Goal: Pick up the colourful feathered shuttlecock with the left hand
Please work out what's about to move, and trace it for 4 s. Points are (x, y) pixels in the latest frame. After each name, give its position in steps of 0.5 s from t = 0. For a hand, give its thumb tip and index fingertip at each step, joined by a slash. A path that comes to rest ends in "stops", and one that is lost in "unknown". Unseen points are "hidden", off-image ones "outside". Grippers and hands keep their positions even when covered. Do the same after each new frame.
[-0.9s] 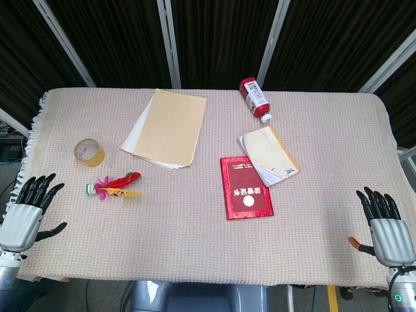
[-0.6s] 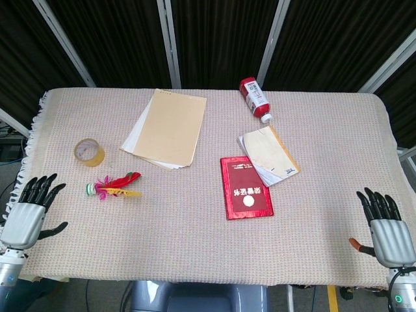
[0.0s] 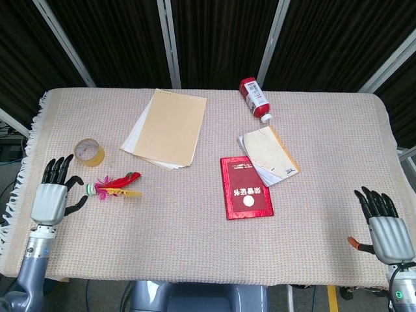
colourful feathered shuttlecock: (113, 187) (113, 187) (113, 187) (113, 186) (111, 184) (92, 201) (76, 207) (70, 205) (70, 205)
left robot hand: (86, 197)/(83, 183) (111, 196)/(109, 178) (116, 196)/(114, 178) (130, 198)/(132, 177) (123, 196)/(124, 185) (100, 203)/(99, 196) (80, 211)/(77, 199) (55, 221)/(47, 196) (37, 227)/(24, 196)
right robot hand: (348, 239)/(356, 191) (355, 236)/(362, 189) (358, 236)/(367, 189) (356, 237)/(364, 190) (355, 239)/(360, 192) (351, 240)/(356, 193) stops

